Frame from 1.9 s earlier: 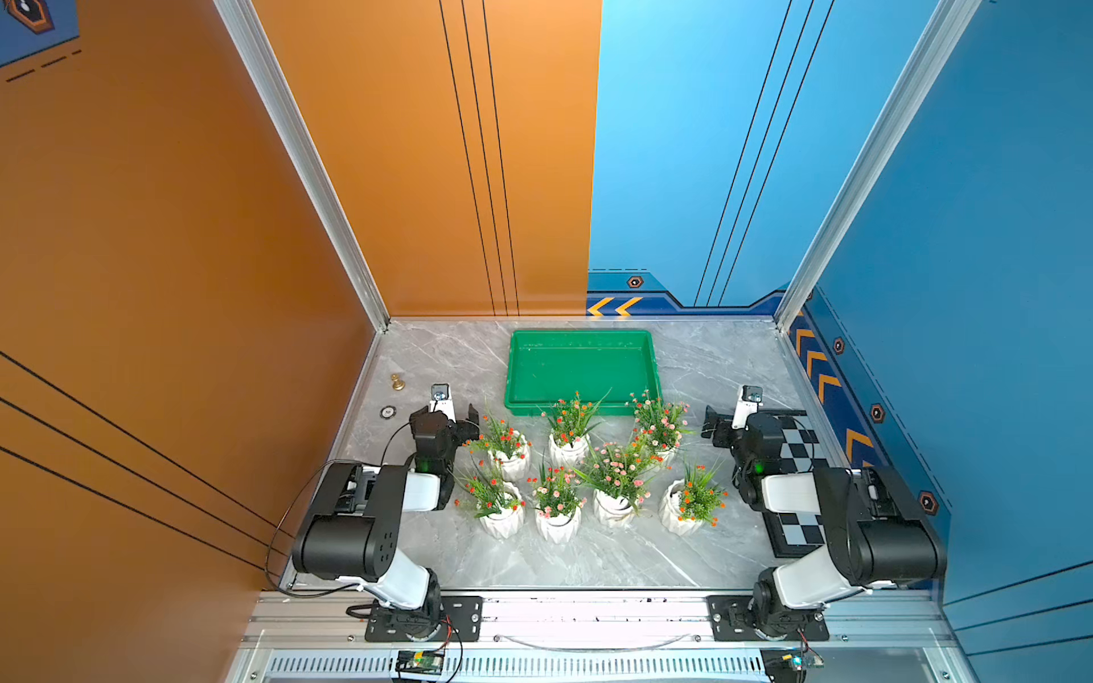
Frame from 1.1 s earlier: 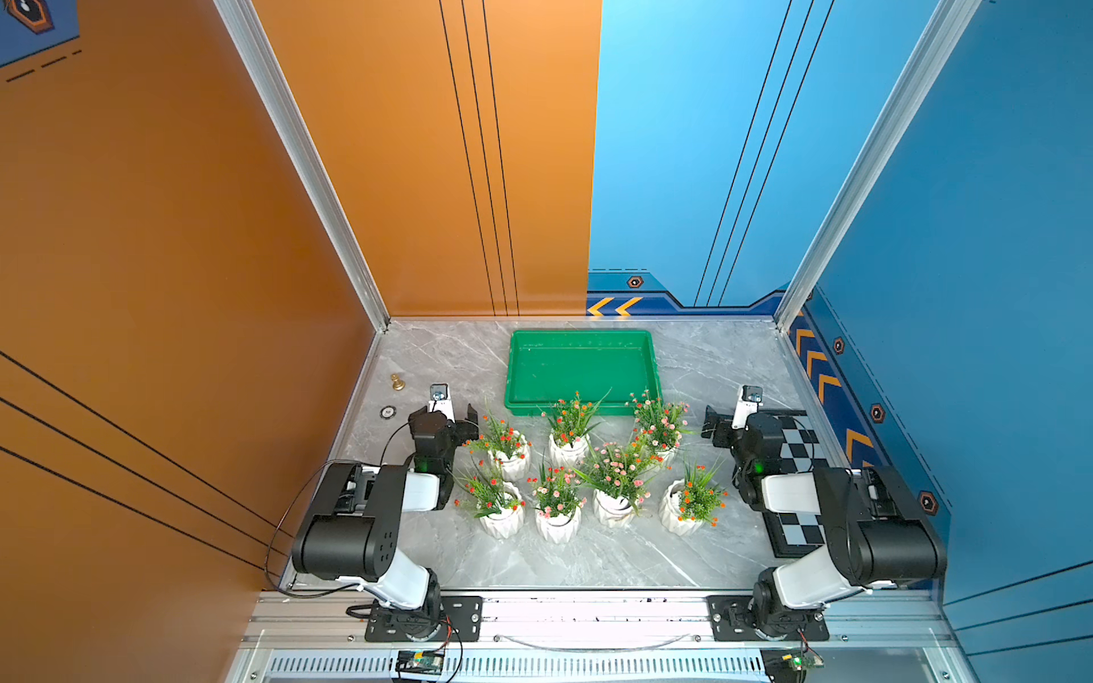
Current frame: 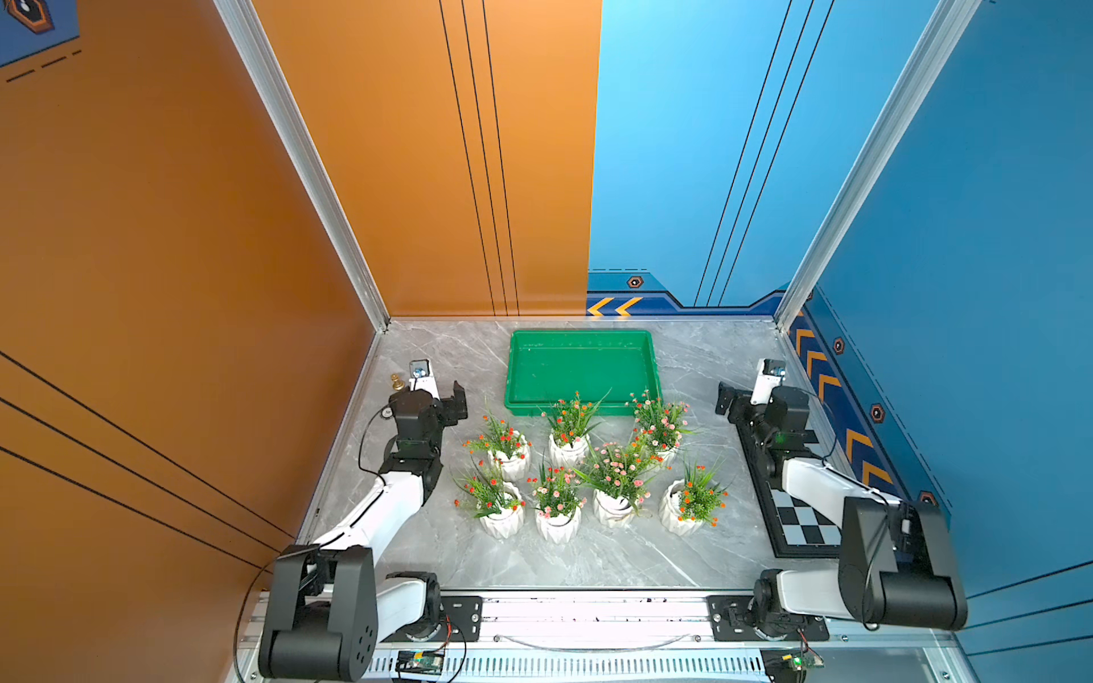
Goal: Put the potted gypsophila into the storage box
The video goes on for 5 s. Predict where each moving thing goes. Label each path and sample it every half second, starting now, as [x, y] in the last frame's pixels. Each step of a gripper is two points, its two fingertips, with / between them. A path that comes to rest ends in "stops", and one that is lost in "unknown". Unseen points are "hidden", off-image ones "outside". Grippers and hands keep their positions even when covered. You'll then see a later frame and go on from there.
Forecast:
robot's left gripper: [410, 389]/[455, 384] [384, 394]/[432, 381] [383, 405]/[428, 387] [406, 413]/[448, 396] [415, 415]/[456, 399] stops
robot's right gripper: [720, 385]/[762, 391] [734, 358]/[777, 370] [735, 390]/[774, 407] [705, 426]/[736, 434] [675, 438]/[701, 441] [670, 442]/[689, 443] [671, 443]/[684, 443] [672, 441]/[680, 441] [674, 439]/[678, 439] [677, 437]/[680, 437] [685, 419]/[689, 420]

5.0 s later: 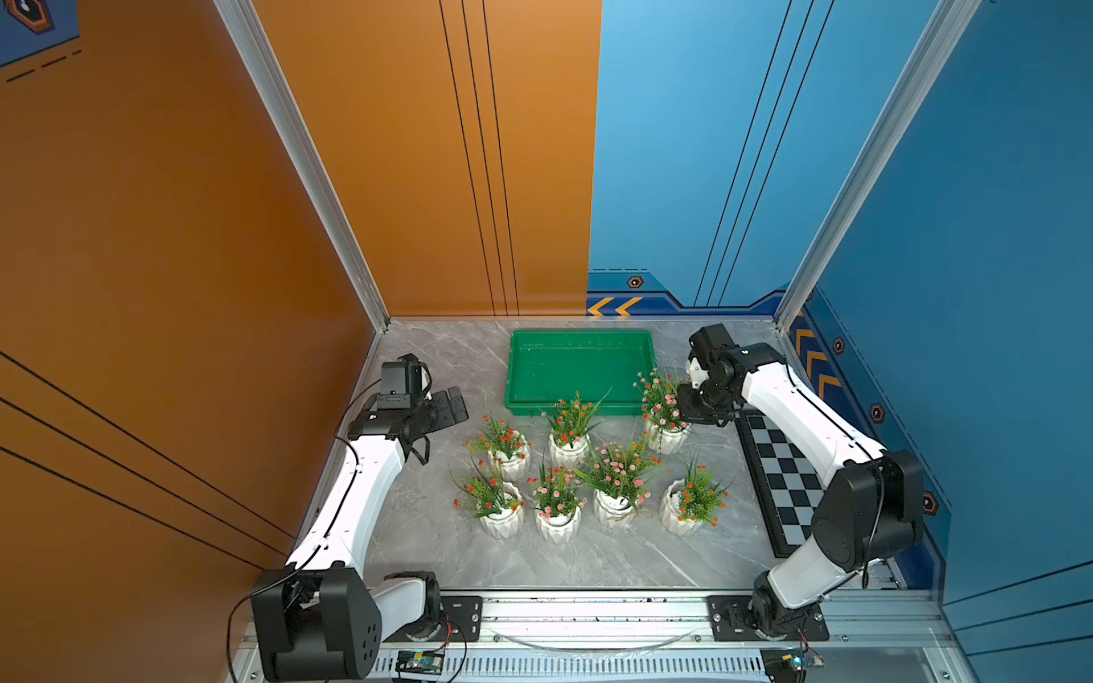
white pot with pink flowers: [663, 413] [654, 376] [643, 357] [631, 366] [632, 368] [632, 373] stops
robot's left gripper: [421, 417]/[463, 403] [421, 401]/[463, 388] [423, 402]/[466, 388] [423, 404]/[466, 391] [424, 406]/[466, 393] [425, 403]/[466, 389] [425, 403]/[467, 390] [425, 403]/[467, 389] [418, 407]/[461, 392] [403, 455]/[442, 429] [432, 481]/[471, 459]
robot's right gripper: [685, 419]/[689, 420] [684, 371]/[688, 372] [659, 356]/[662, 357] [650, 369]/[653, 370] [651, 373]/[654, 374] [650, 387]/[653, 387] [651, 387]/[654, 388] [653, 381]/[665, 383] [663, 366]/[700, 375] [693, 377]/[734, 391] [697, 393]/[738, 408]

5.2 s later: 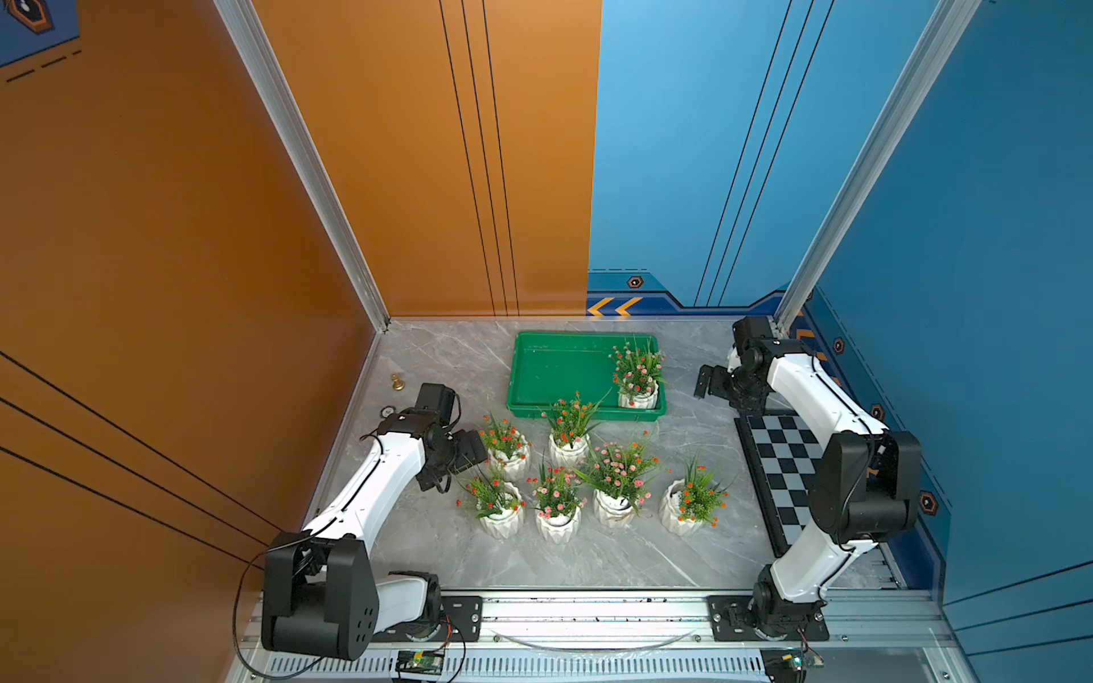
white pot with red flowers: [506, 451] [508, 451] [509, 451] [509, 451] [509, 451] [509, 451] [508, 450] [500, 446] [490, 439] [473, 423] [487, 378]
robot's left gripper: [443, 478]/[481, 458] [451, 469]/[487, 449] [464, 463]/[493, 447] [475, 460]/[496, 451] [484, 456]/[495, 451] [490, 450]/[493, 449] [490, 450]/[493, 449] [481, 446]/[484, 445] [470, 444]/[473, 442] [451, 426]/[454, 424] [461, 381]/[464, 380]

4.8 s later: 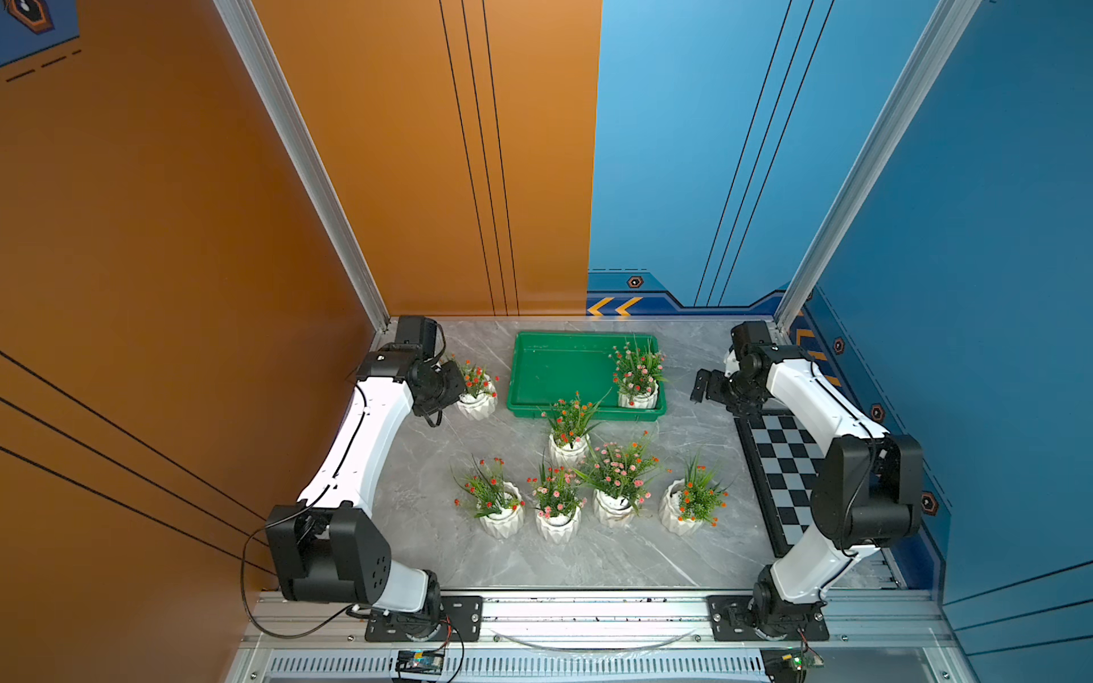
white pot with red flowers: [476, 393] [502, 357] [532, 340] [539, 346] stops
robot's left gripper: [454, 396]/[457, 395] [481, 357]/[484, 356] [516, 334]/[519, 333] [525, 345]/[527, 344] [525, 346]/[527, 345] [525, 349]/[527, 348] [523, 346]/[529, 343] [516, 343]/[528, 338] [493, 331]/[528, 317] [475, 362]/[515, 347] [467, 375]/[508, 359]
robot's right gripper: [692, 398]/[733, 413] [692, 398]/[732, 413] [697, 398]/[737, 413] [703, 400]/[742, 416] [706, 402]/[745, 418] [709, 403]/[748, 419] [709, 405]/[748, 421] [709, 405]/[748, 422] [704, 406]/[743, 422] [723, 448]/[767, 468] [729, 497]/[763, 512]

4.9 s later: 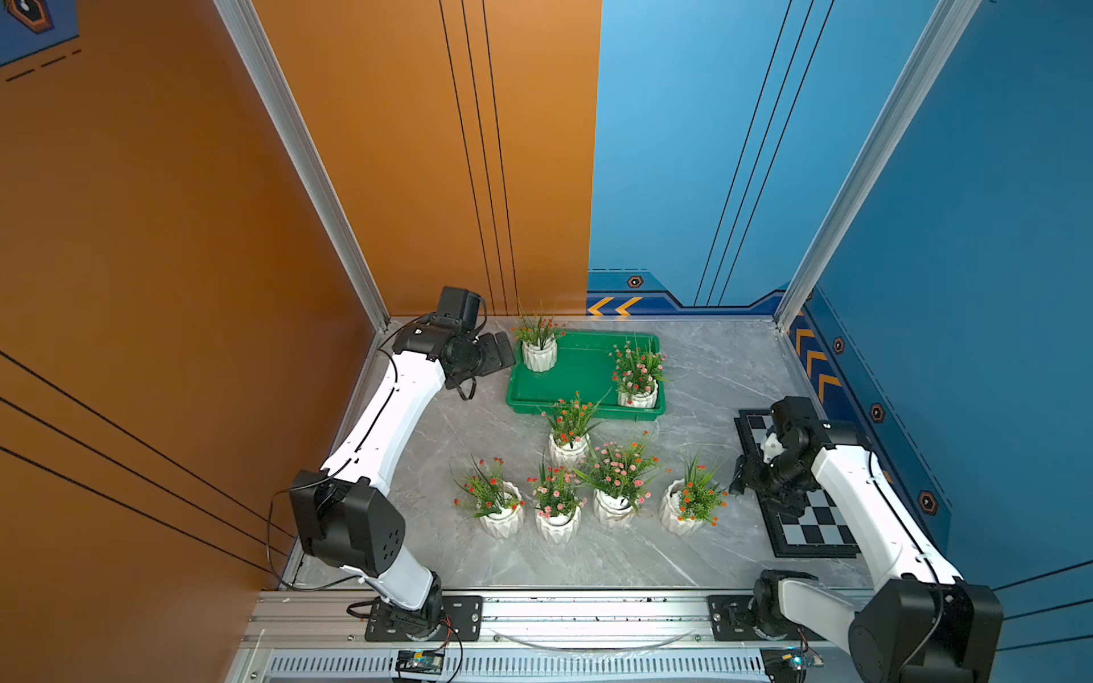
white pot with orange flowers: [690, 502] [689, 502] [687, 502] [685, 502] [684, 502] [682, 500] [685, 485] [700, 444] [709, 385] [687, 343] [651, 335]
robot's right gripper: [730, 492]/[767, 508] [714, 503]/[745, 512] [699, 500]/[726, 506] [697, 499]/[717, 503] [699, 502]/[710, 504] [701, 502]/[706, 502] [700, 492]/[705, 493] [716, 447]/[720, 448] [730, 379]/[734, 380] [704, 339]/[708, 340] [661, 335]/[664, 336]

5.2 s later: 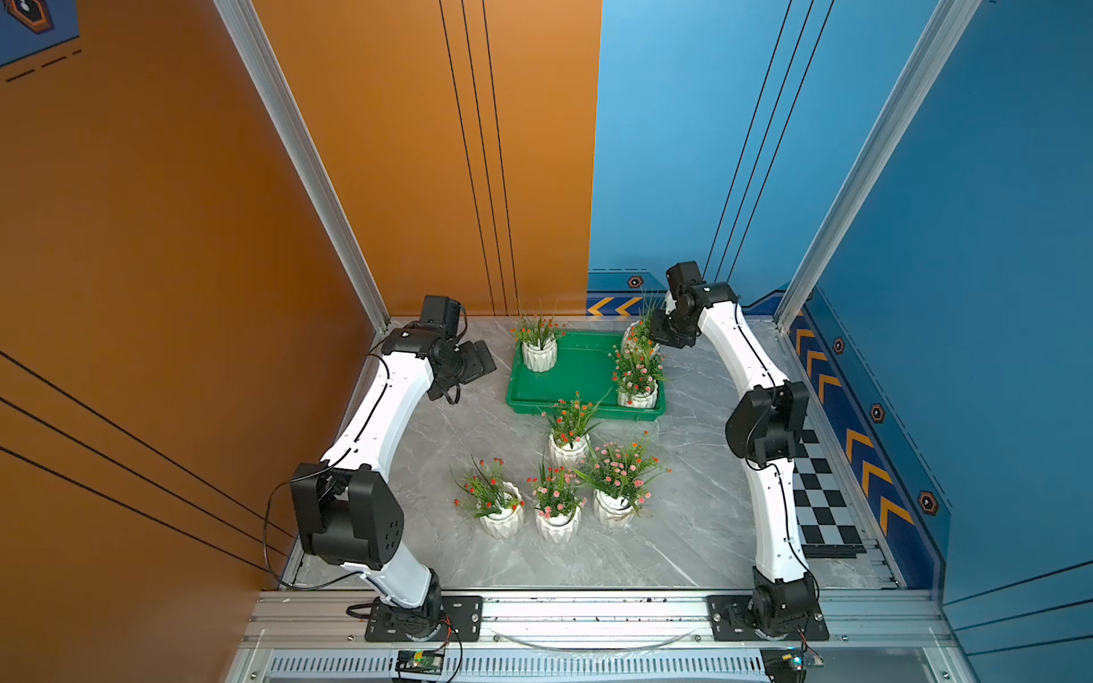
robot's left gripper: [449, 386]/[489, 366] [448, 391]/[486, 371] [448, 392]/[487, 372] [448, 392]/[487, 372] [437, 393]/[475, 372] [413, 427]/[452, 400] [403, 502]/[441, 466] [409, 534]/[449, 498] [423, 537]/[465, 506] [438, 530]/[479, 507] [455, 521]/[486, 504]
robot's right gripper: [656, 340]/[660, 341] [654, 344]/[657, 345] [651, 353]/[655, 354] [647, 347]/[657, 350] [657, 326]/[671, 330] [673, 329]/[713, 340] [691, 388]/[734, 399] [703, 411]/[746, 424] [701, 418]/[744, 431] [699, 423]/[741, 436] [689, 425]/[730, 437]

